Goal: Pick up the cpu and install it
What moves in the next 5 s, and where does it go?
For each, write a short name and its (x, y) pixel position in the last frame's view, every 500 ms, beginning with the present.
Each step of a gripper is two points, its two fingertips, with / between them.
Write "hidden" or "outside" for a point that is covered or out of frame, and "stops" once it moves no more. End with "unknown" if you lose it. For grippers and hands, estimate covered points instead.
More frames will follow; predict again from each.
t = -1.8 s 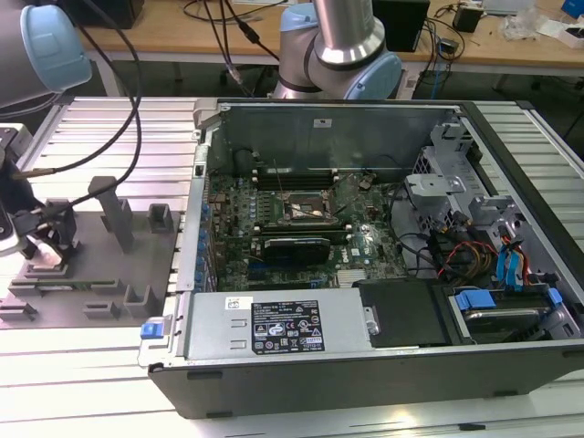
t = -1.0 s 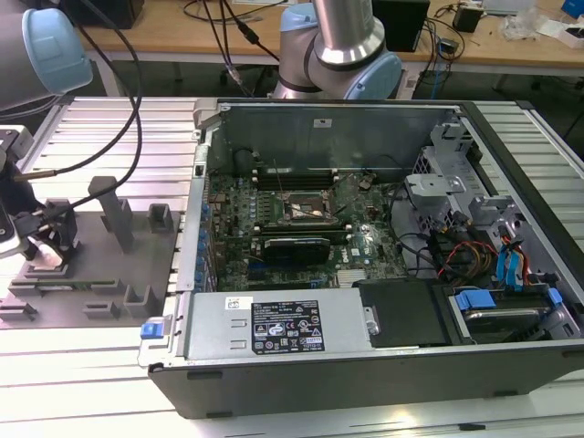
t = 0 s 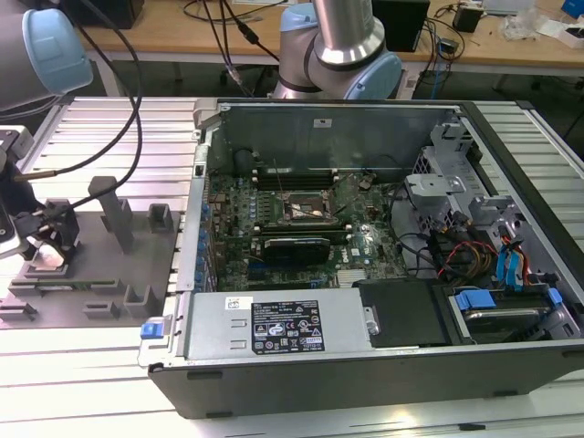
square silver CPU: (47, 258) (47, 258) (47, 258) (47, 258) (46, 258) (46, 257) (41, 251) (35, 242) (27, 233) hidden hidden
gripper: (70, 257)/(35, 257) (71, 257)/(35, 258) (71, 257)/(35, 258) (68, 258)/(38, 259) (68, 258)/(38, 259) (67, 256)/(37, 257) (63, 250)/(32, 251) (59, 244)/(27, 245) (51, 234)/(18, 234) (43, 222)/(8, 222) (28, 202)/outside

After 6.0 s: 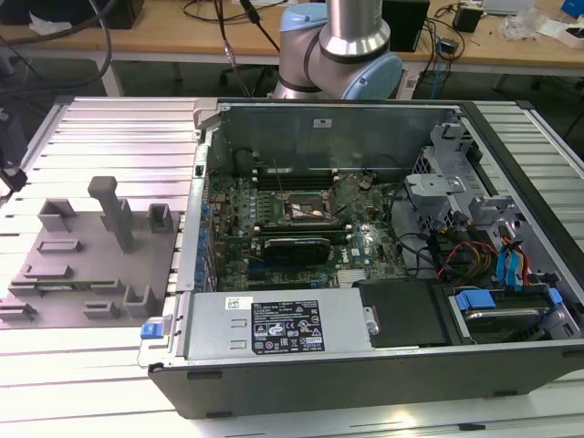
gripper: (19, 188)/outside (13, 180)/outside (5, 169)/outside outside outside outside outside outside outside (9, 128)/outside (19, 128)/outside

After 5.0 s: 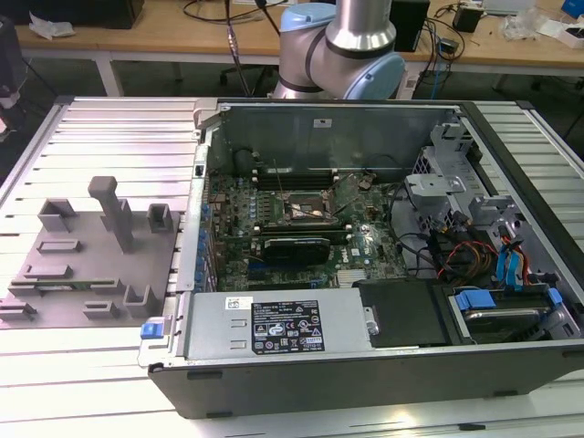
square silver CPU: (0, 127) (2, 126) (7, 126) (18, 126) (31, 126) (48, 126) (70, 126) (89, 126) (105, 126) (119, 126) (131, 126)
gripper: (19, 128)/outside (30, 128)/outside (40, 128)/outside (50, 128)/(5, 128) (64, 128)/(20, 128) (79, 128)/(35, 128) (102, 128)/(59, 128) (117, 128)/(74, 128) (133, 128)/(90, 128) (148, 128)/(106, 128) (162, 128)/(120, 128)

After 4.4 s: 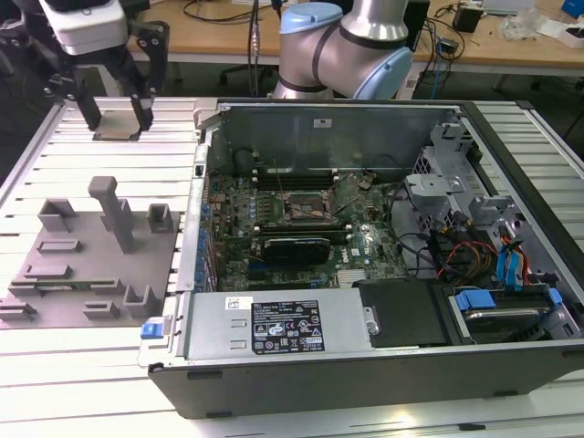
square silver CPU: (118, 126) (128, 126) (145, 126) (162, 126) (179, 126) (195, 125) (212, 125) (228, 125) (244, 125) (256, 125) (265, 125)
gripper: (146, 128)/(103, 128) (158, 128)/(116, 128) (176, 128)/(134, 129) (187, 128)/(145, 129) (202, 128)/(161, 129) (218, 128)/(177, 129) (236, 128)/(195, 129) (250, 128)/(209, 129) (265, 129)/(224, 129) (280, 129)/(239, 129) (285, 129)/(244, 129)

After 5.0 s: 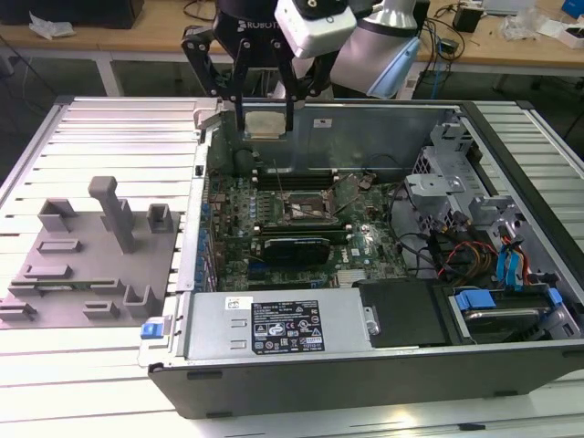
square silver CPU: (265, 125) (266, 128) (266, 135) (270, 143) (273, 147) (275, 151) (276, 154) (278, 156) (280, 158) (286, 159) (291, 160)
gripper: (285, 129)/(244, 129) (285, 131)/(245, 131) (286, 138)/(246, 139) (289, 146)/(251, 147) (291, 150)/(253, 150) (294, 154)/(256, 154) (294, 157)/(258, 157) (294, 158)/(258, 159) (296, 159)/(261, 160) (300, 159)/(266, 159) (310, 162)/(277, 163)

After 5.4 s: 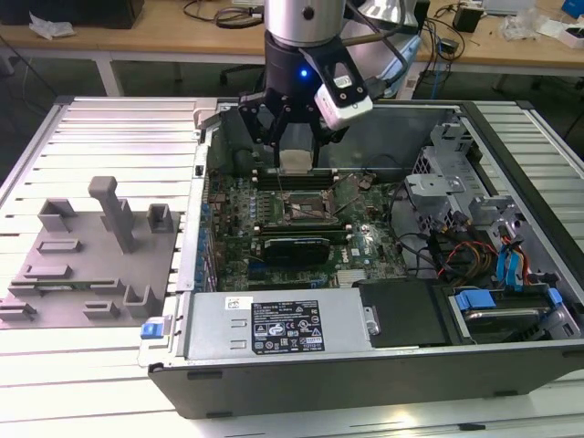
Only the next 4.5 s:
square silver CPU: (296, 162) (298, 164) (301, 167) (304, 170) (305, 172) stops
gripper: (311, 164)/(279, 165) (311, 166)/(279, 167) (315, 169)/(284, 170) (319, 172)/(289, 172) (319, 175)/(290, 176) stops

